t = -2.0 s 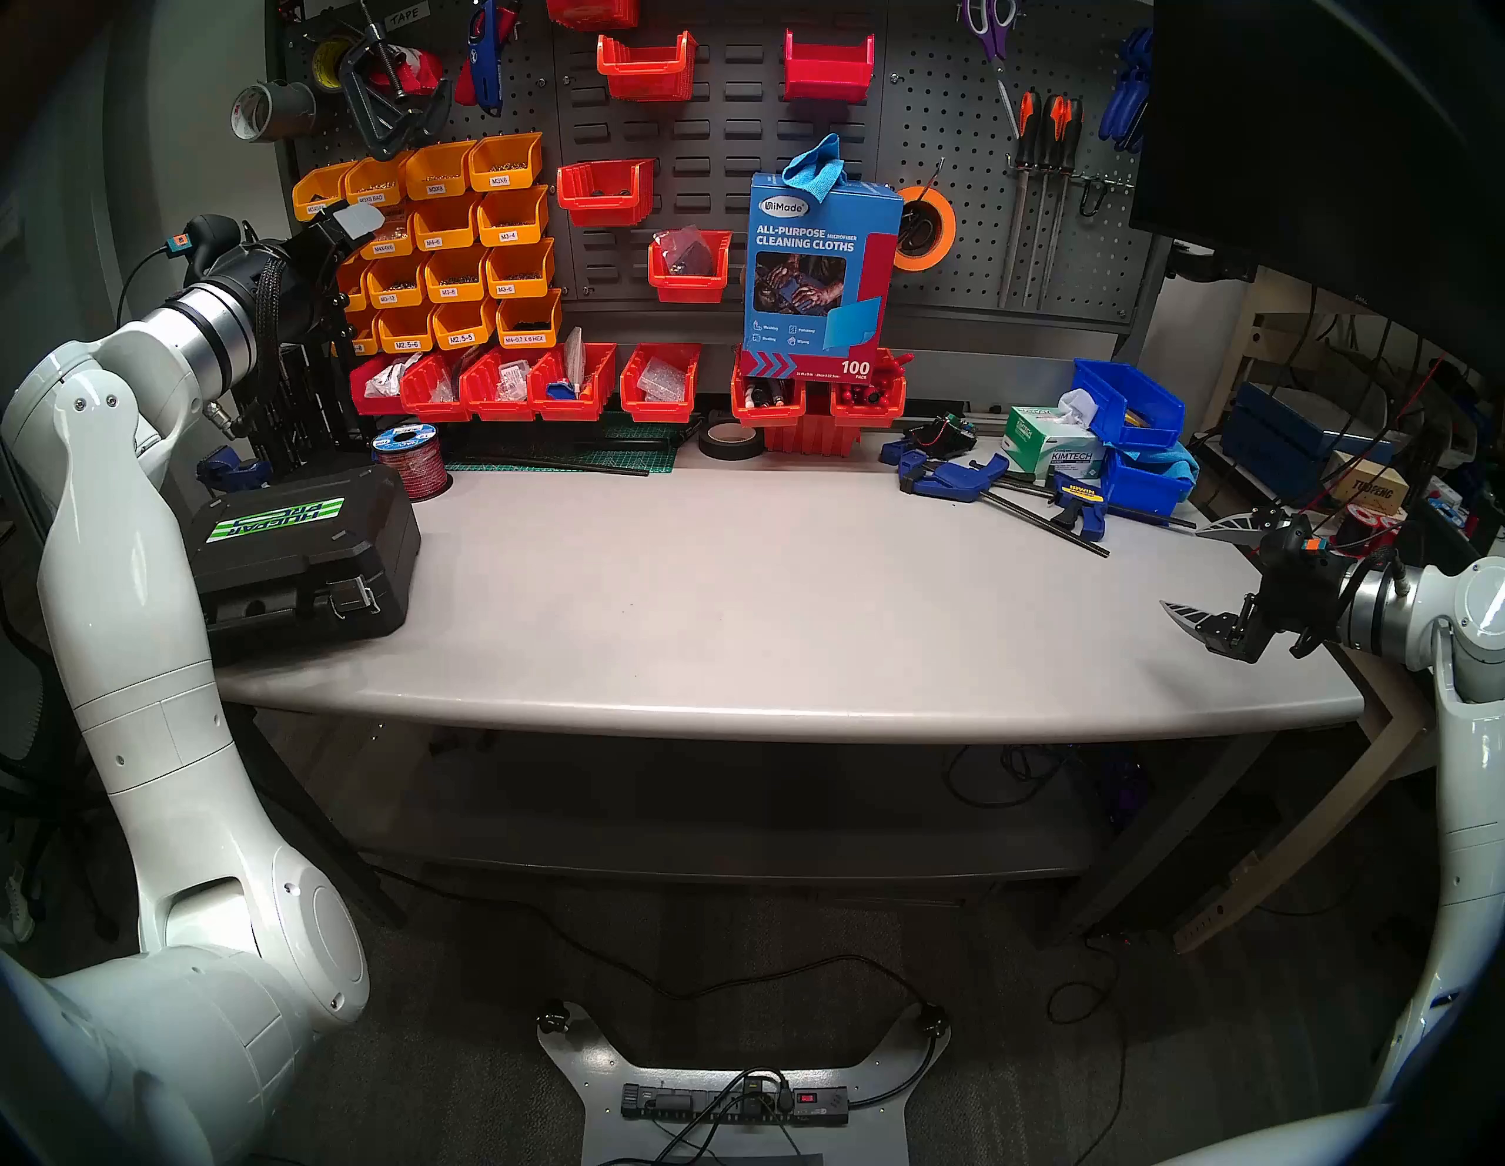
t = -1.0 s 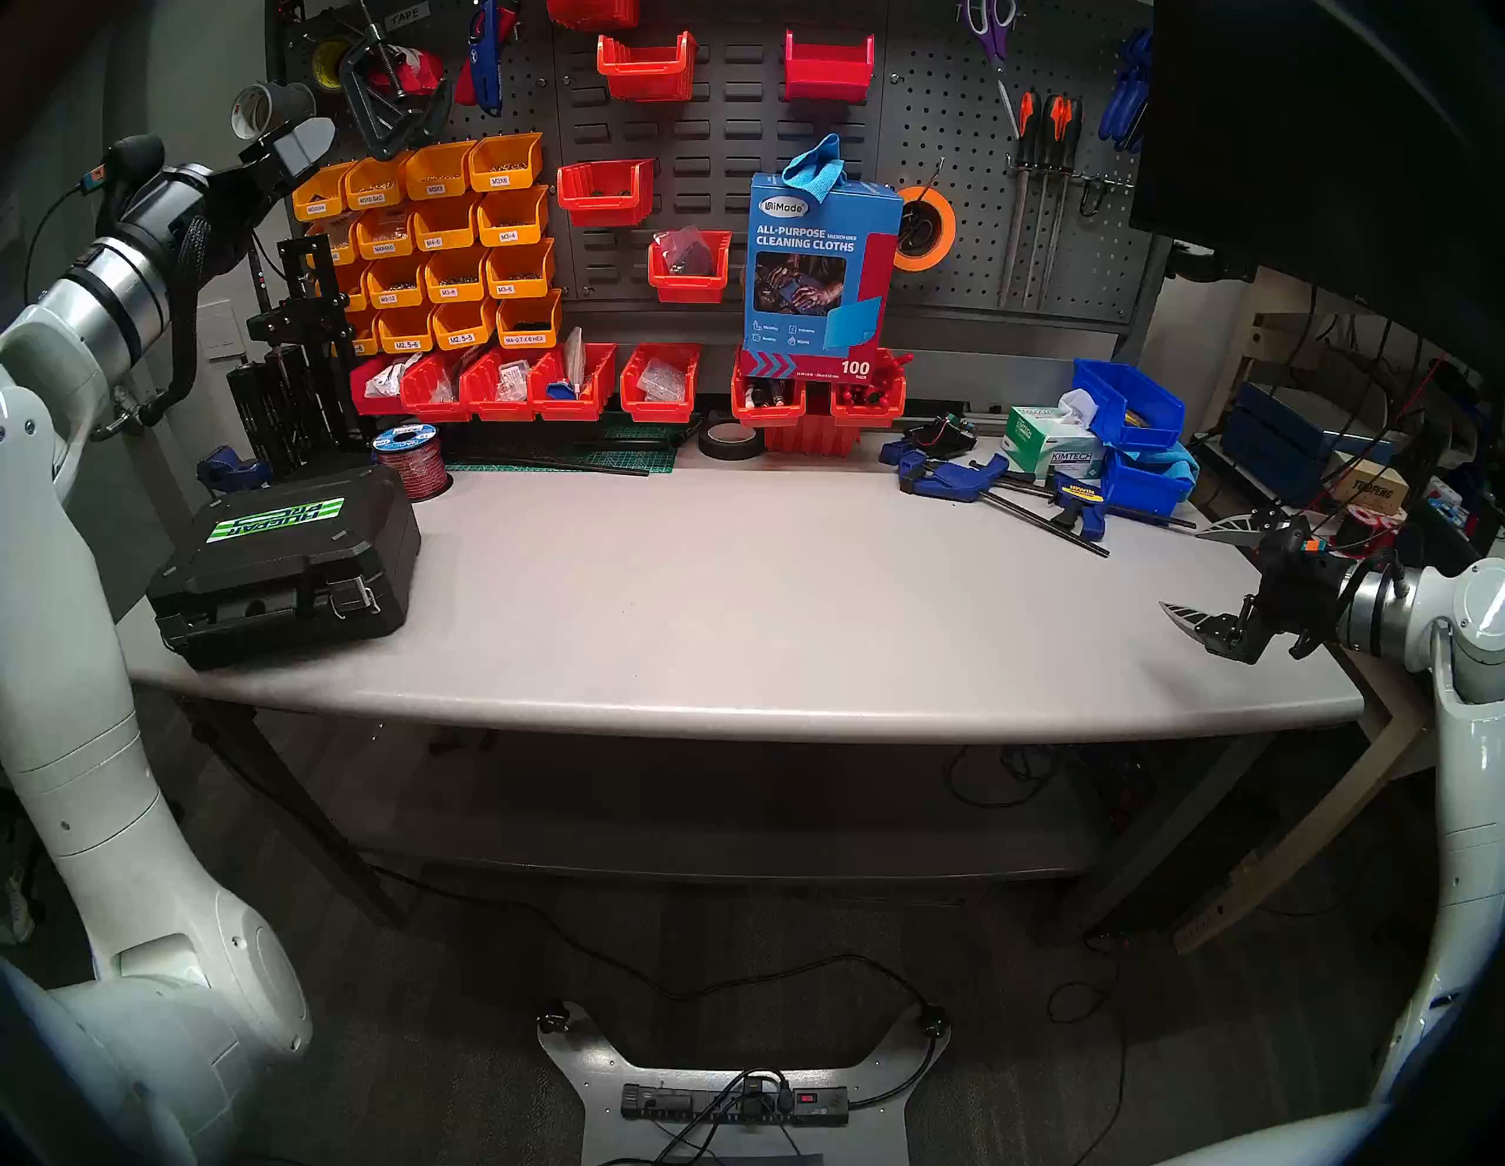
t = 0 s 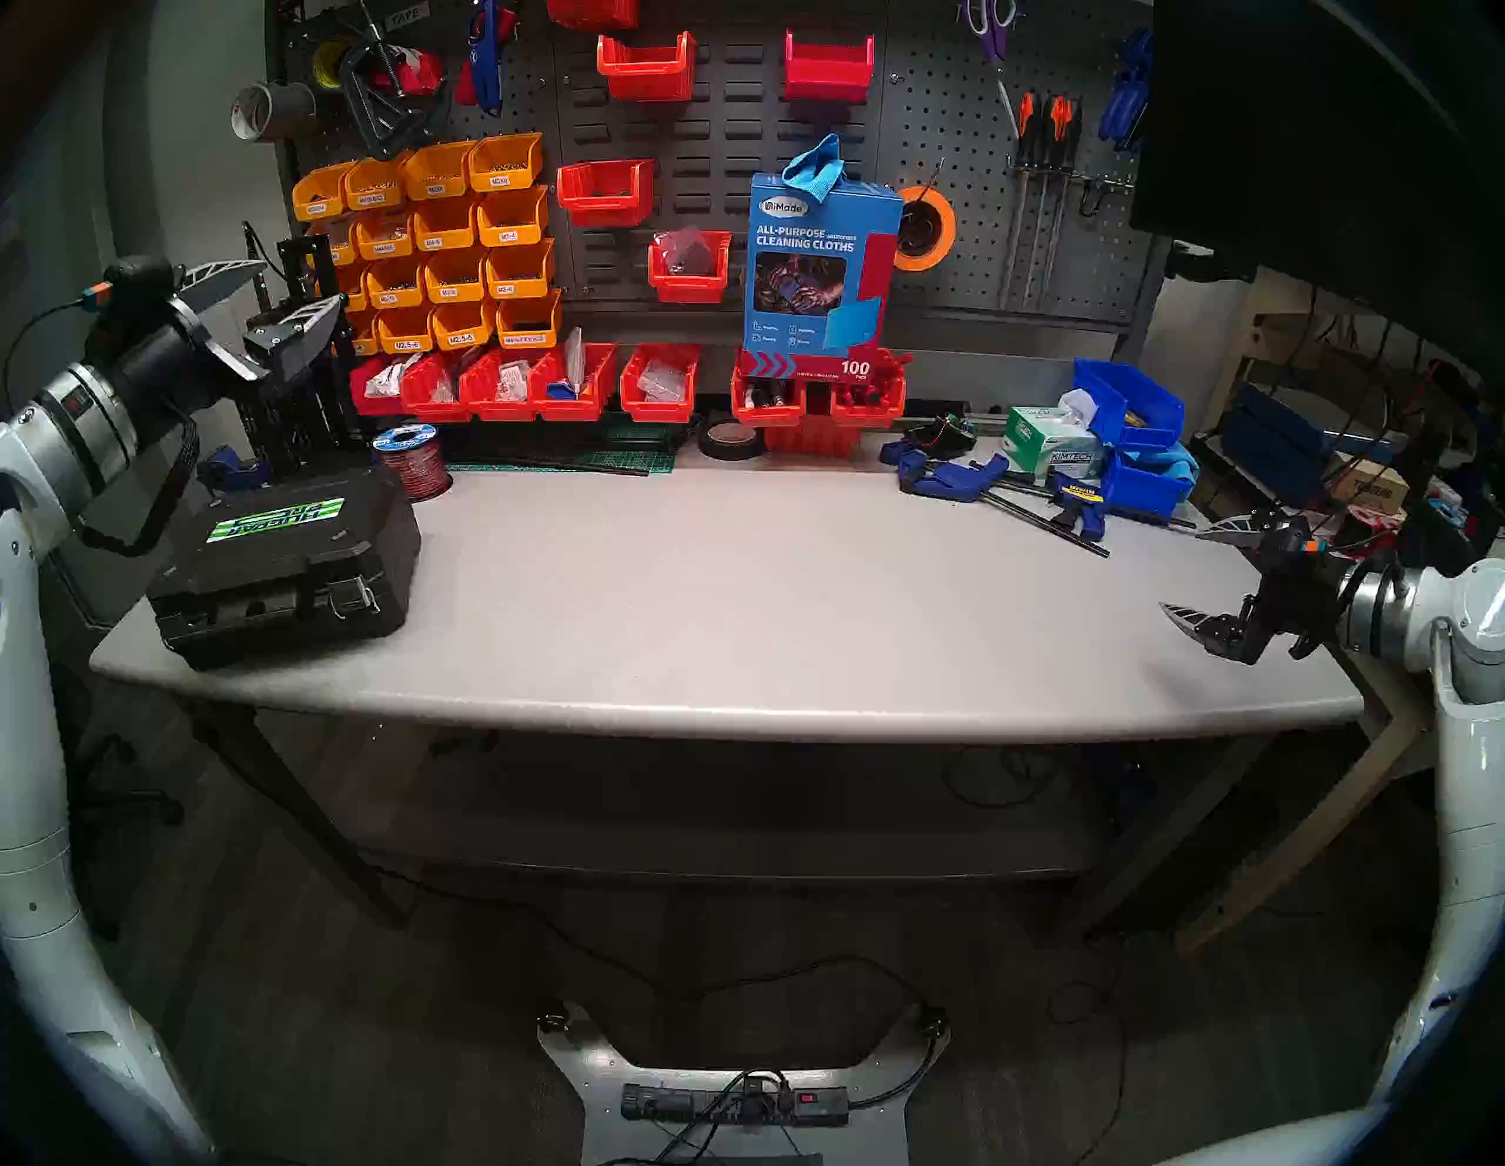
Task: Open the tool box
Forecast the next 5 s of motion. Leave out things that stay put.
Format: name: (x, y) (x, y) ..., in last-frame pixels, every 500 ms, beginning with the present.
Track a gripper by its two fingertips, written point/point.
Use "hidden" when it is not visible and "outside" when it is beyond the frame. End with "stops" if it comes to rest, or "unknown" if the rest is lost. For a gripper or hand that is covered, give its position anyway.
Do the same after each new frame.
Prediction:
robot's left gripper: (225, 292)/(299, 334) (221, 351)/(280, 435) (250, 452)/(278, 569) (309, 551)/(328, 661) (224, 575)/(236, 679) (215, 557)/(222, 652) (200, 565)/(202, 657) (207, 584)/(207, 672) (216, 633)/(207, 715) (239, 626)/(237, 702) (261, 555)/(272, 636)

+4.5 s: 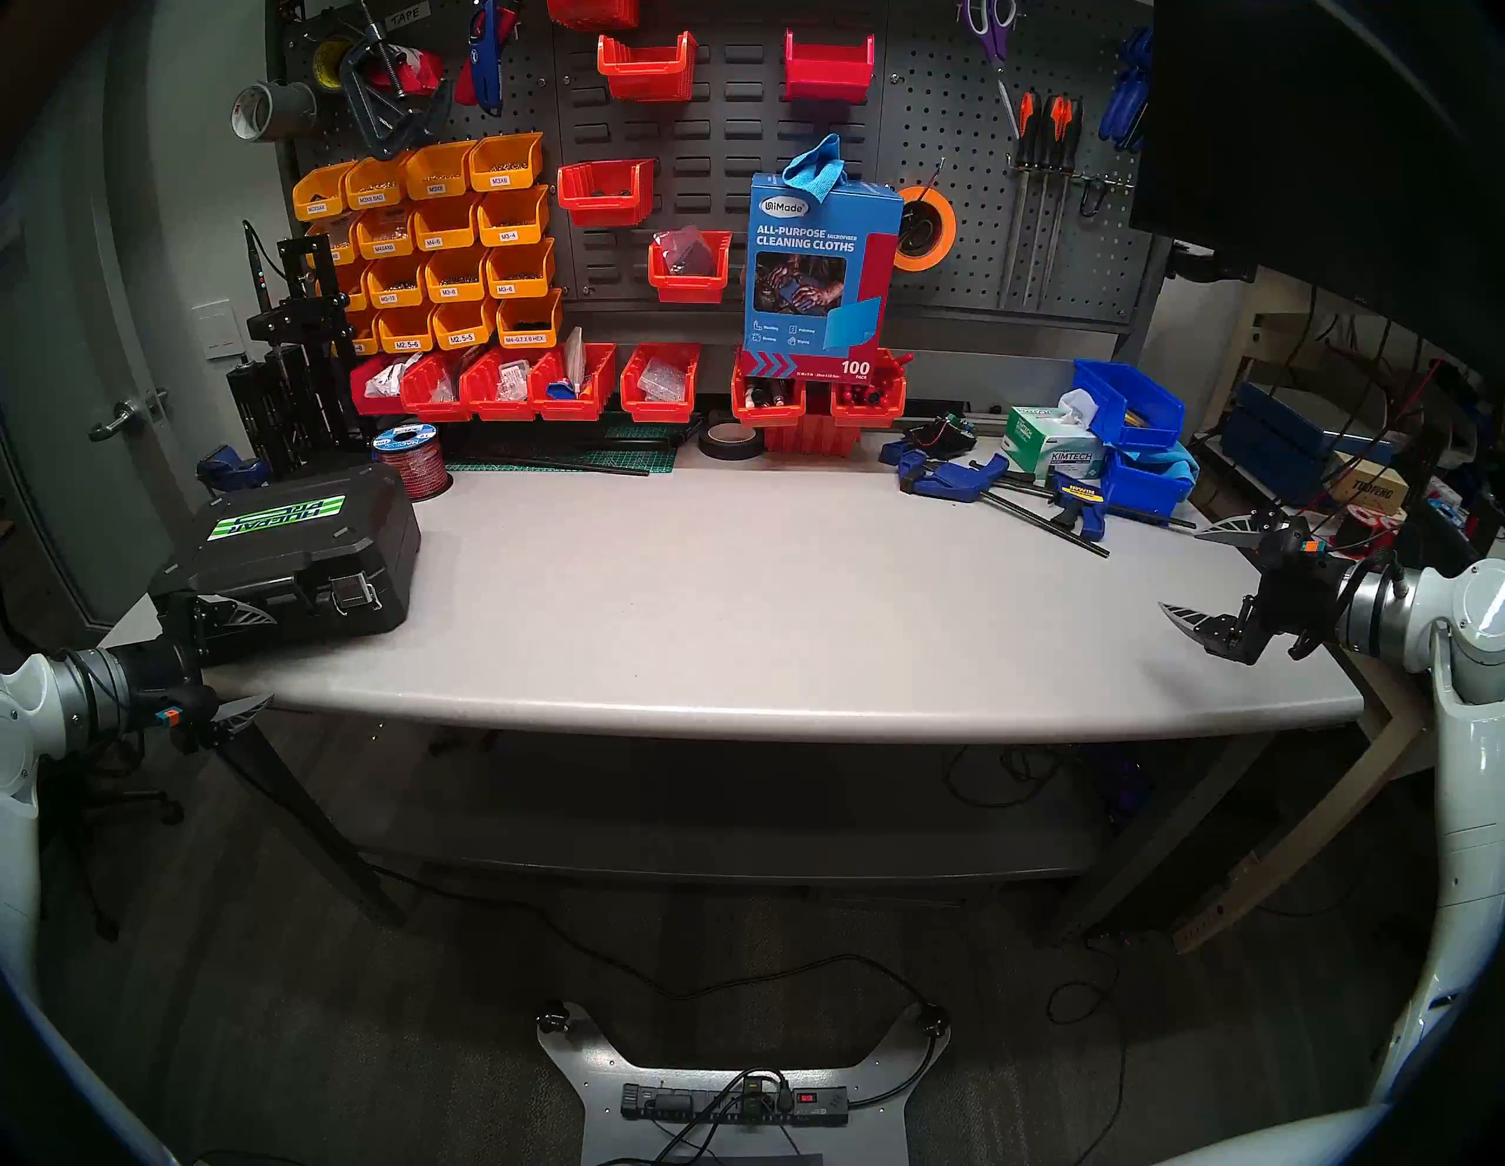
robot's left gripper: (239, 626)/(237, 702) (261, 555)/(272, 636) (239, 530)/(254, 612) (223, 511)/(237, 592) (236, 529)/(243, 614) (233, 532)/(239, 610) (214, 526)/(220, 607) (220, 546)/(223, 608) (222, 581)/(222, 612) (234, 565)/(237, 599) (248, 538)/(249, 541)

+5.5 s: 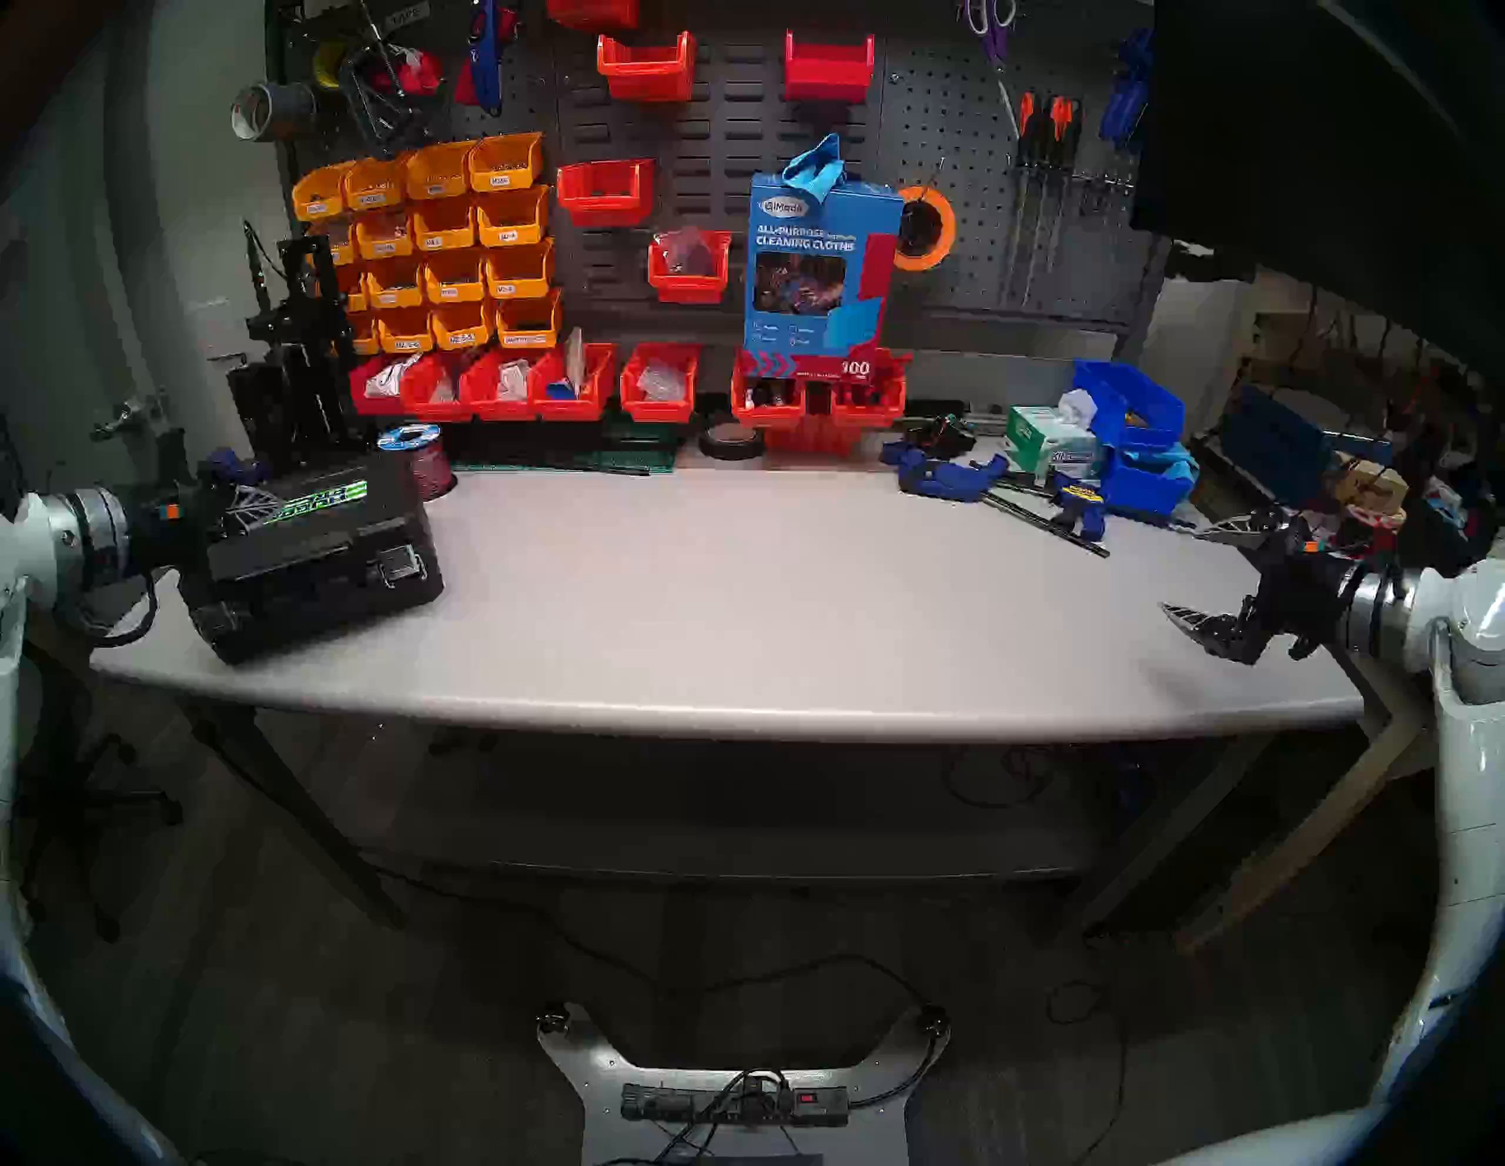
robot's left gripper: (245, 512)/(245, 515) (227, 542)/(228, 546) (238, 566)/(238, 569) (252, 597)/(252, 600) (256, 587)/(257, 591) (256, 542)/(261, 573) (242, 531)/(258, 623) (242, 572)/(257, 666) (253, 574)/(273, 662) (245, 572)/(265, 656) (242, 581)/(257, 642)

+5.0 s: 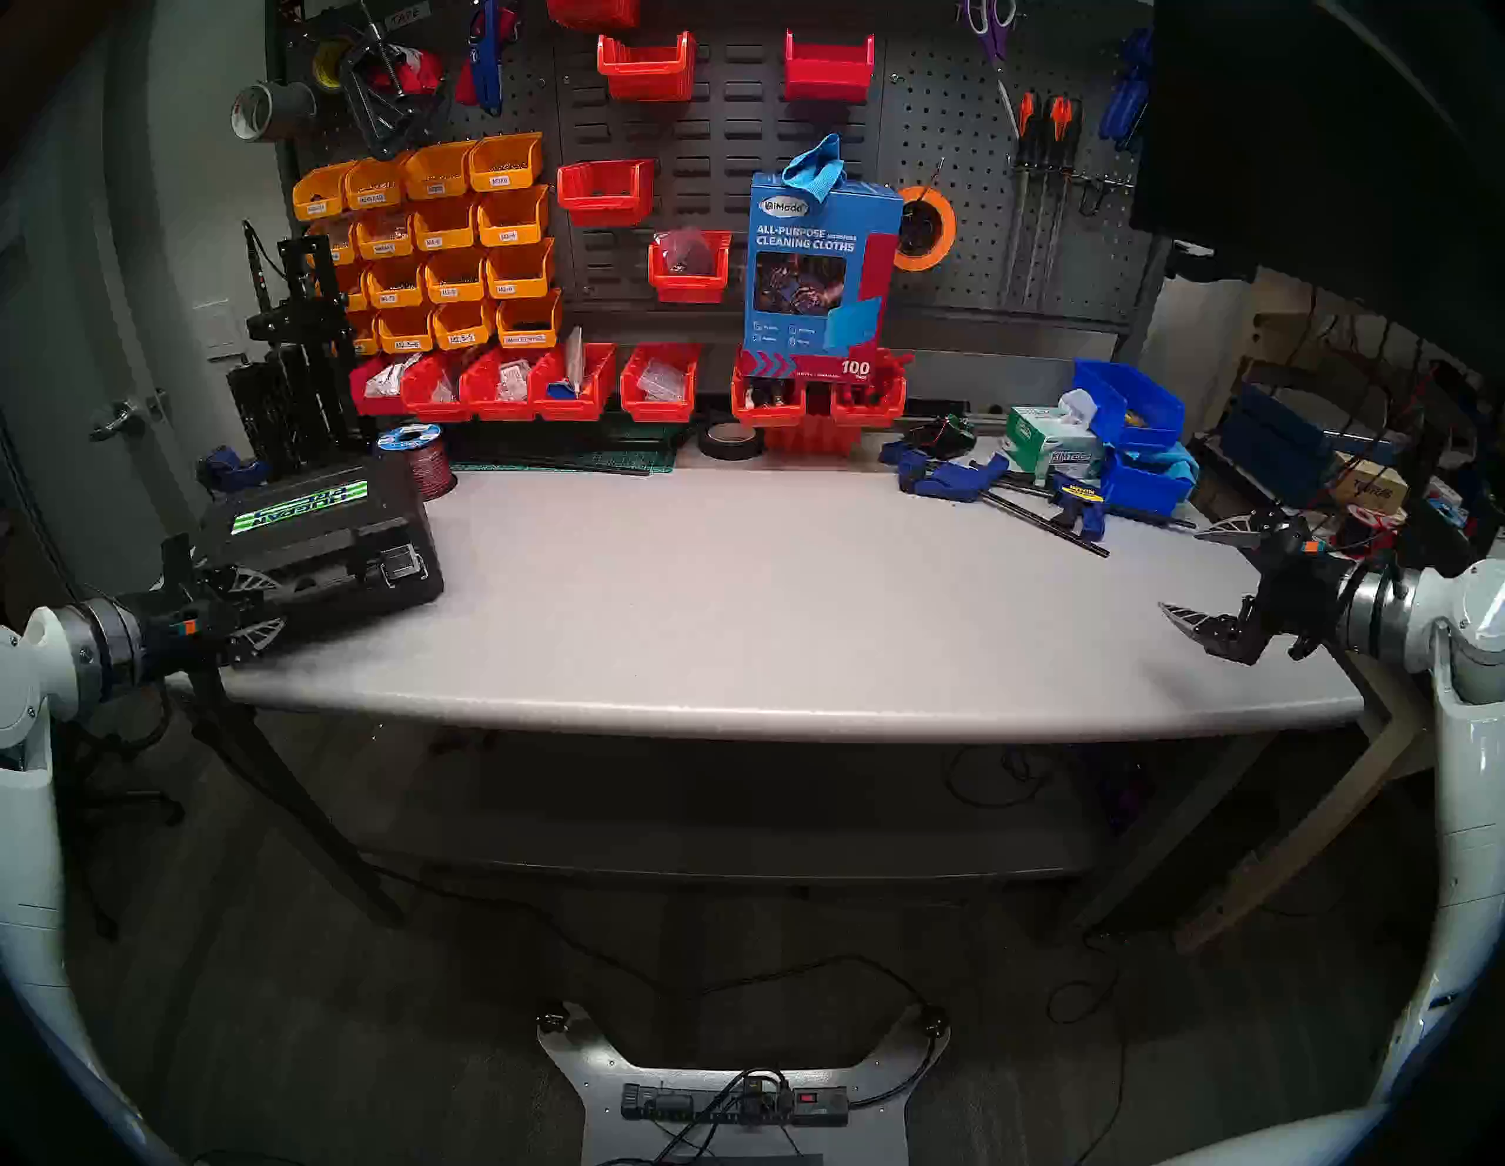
black tool box: (313, 552) (320, 550) (426, 543) (531, 536) (617, 534) (690, 534) (747, 533) stops
robot's left gripper: (242, 581)/(257, 642) (262, 597)/(269, 627) (331, 601)/(332, 607) (479, 603)/(479, 610) (602, 599)/(602, 605) (701, 604)/(701, 610) (700, 587)/(700, 594) (677, 501)/(697, 591) (609, 465)/(642, 556) (539, 504)/(558, 593) (549, 538)/(560, 632)

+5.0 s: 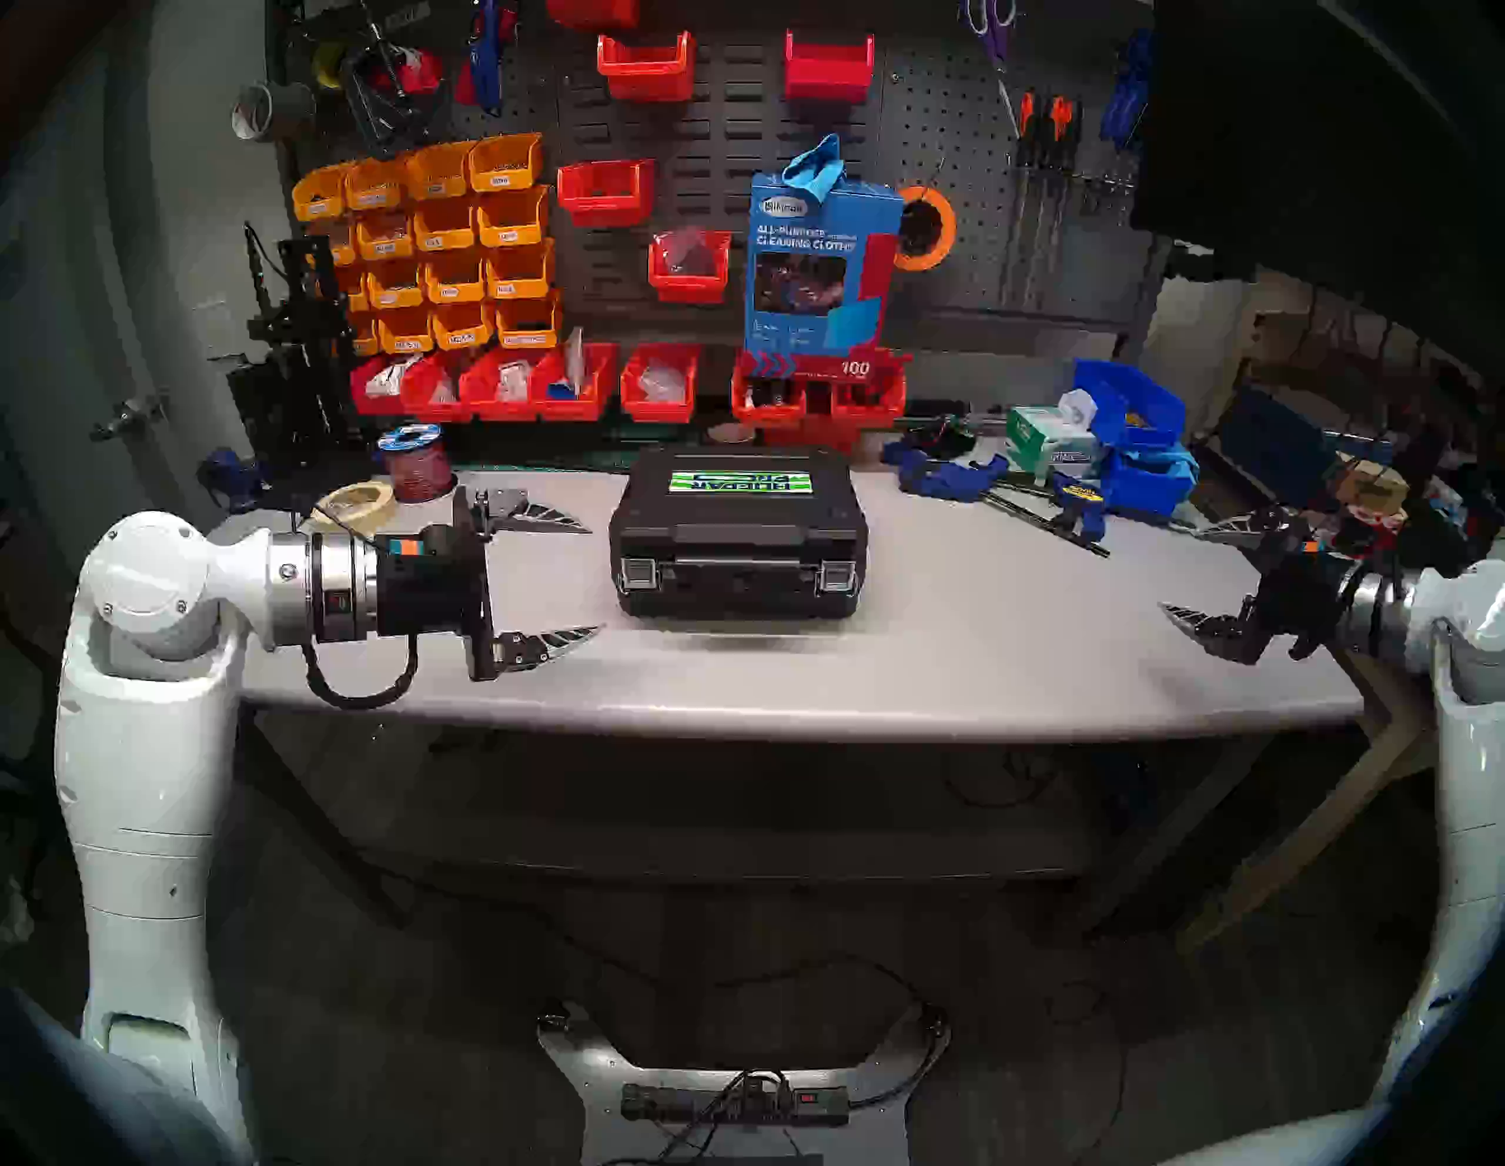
robot's left gripper: (549, 538)/(560, 632) (558, 532)/(581, 612) (580, 505)/(606, 586) (573, 538)/(592, 624) (591, 559)/(607, 646) (597, 556)/(615, 637) (578, 591)/(589, 653) (554, 614)/(560, 629) (436, 415)/(500, 470) (357, 353)/(431, 377) (350, 334)/(425, 354)
robot's right gripper: (1218, 543)/(1184, 610) (1218, 543)/(1184, 610) (1218, 543)/(1184, 610) (1218, 543)/(1184, 610) (1218, 543)/(1184, 610) (1218, 543)/(1184, 610) (1218, 543)/(1184, 610) (1218, 543)/(1184, 610) (1217, 543)/(1184, 610) (1212, 537)/(1180, 605) (1136, 496)/(1112, 581)

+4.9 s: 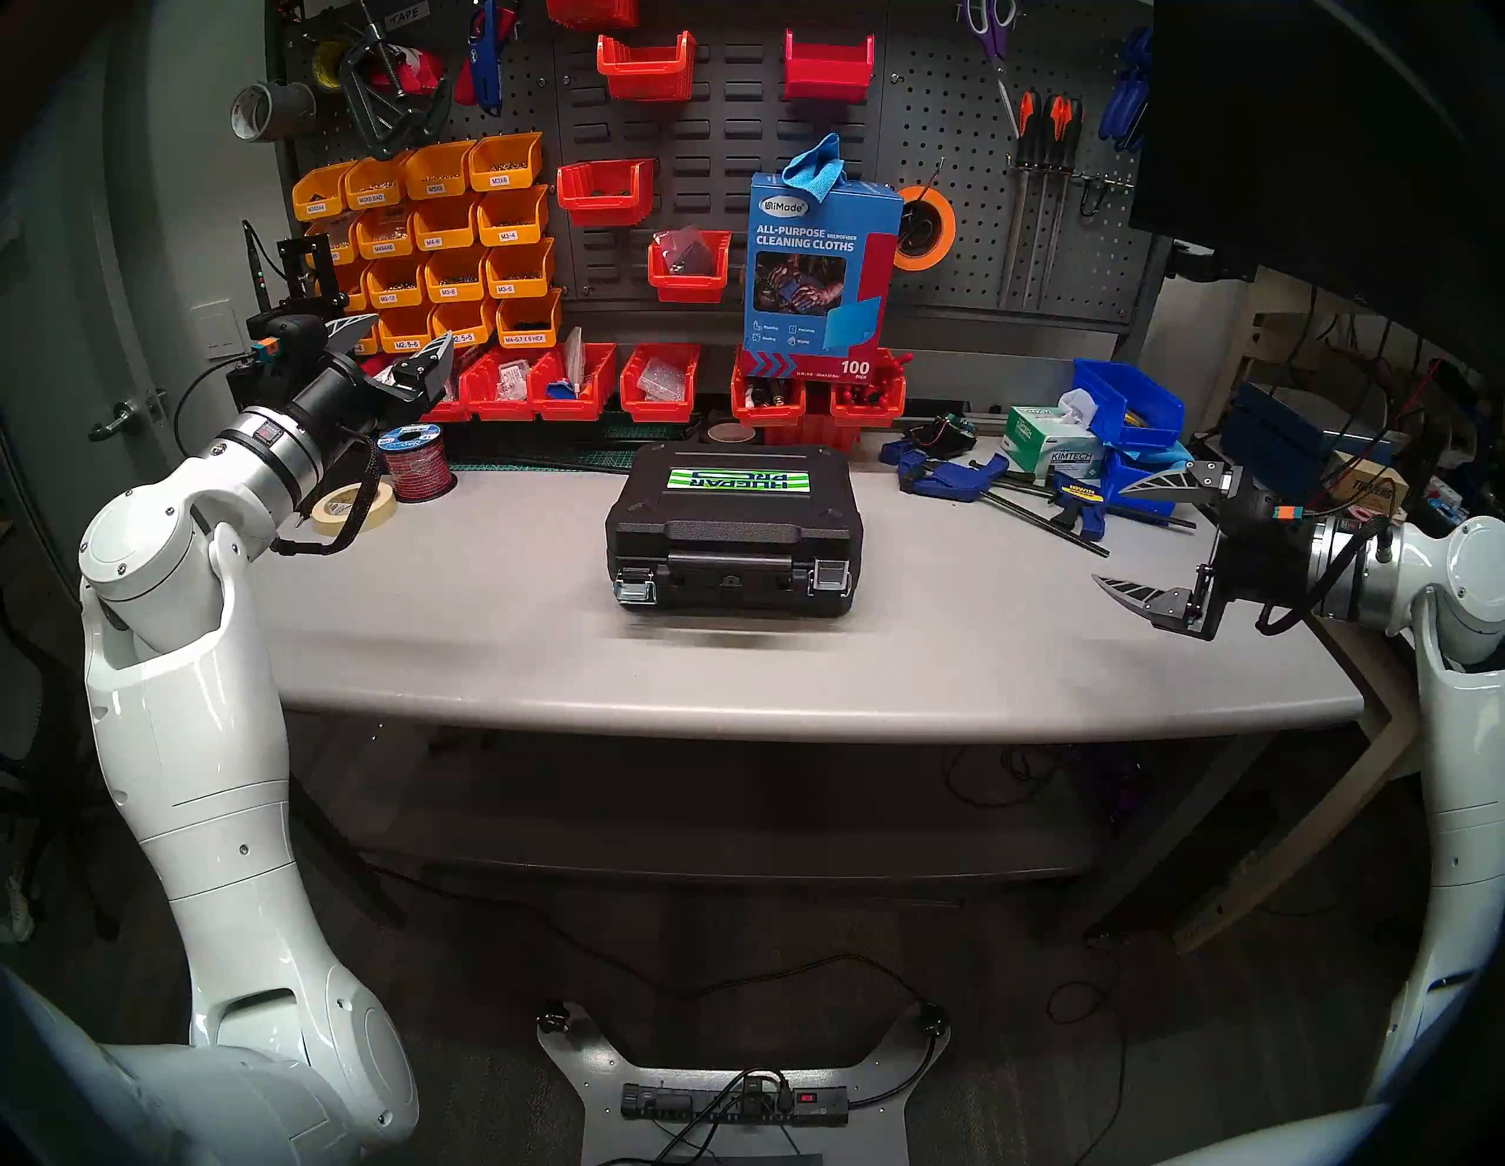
robot's right gripper: (1149, 501)/(1125, 583) (1084, 466)/(1060, 561) (988, 513)/(972, 622) (943, 579)/(930, 680) (889, 567)/(874, 662) (885, 568)/(871, 655) (879, 555)/(864, 641) (862, 559)/(849, 643) (853, 552)/(840, 637) (857, 602)/(857, 604) (898, 556)/(888, 642)

